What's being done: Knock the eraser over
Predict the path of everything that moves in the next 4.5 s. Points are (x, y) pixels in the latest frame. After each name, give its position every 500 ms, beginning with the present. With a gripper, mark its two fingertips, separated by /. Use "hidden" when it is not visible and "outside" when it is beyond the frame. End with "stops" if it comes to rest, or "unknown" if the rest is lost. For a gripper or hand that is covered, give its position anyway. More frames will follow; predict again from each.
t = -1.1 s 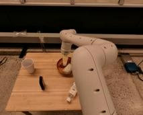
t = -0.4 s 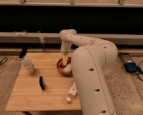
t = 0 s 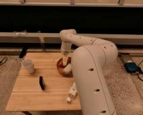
black eraser: (42, 83) (42, 83) (42, 83) (42, 83) (42, 83) (42, 83) (42, 83) (42, 83) (42, 83) (50, 85)
robot's right gripper: (64, 65)/(62, 55) (64, 65)/(62, 55) (64, 65)/(62, 55) (63, 66)/(60, 55) (58, 71)/(52, 59) (50, 79)/(41, 67) (45, 89)/(33, 78) (47, 92)/(34, 84) (48, 91)/(35, 84) (55, 86)/(44, 78)

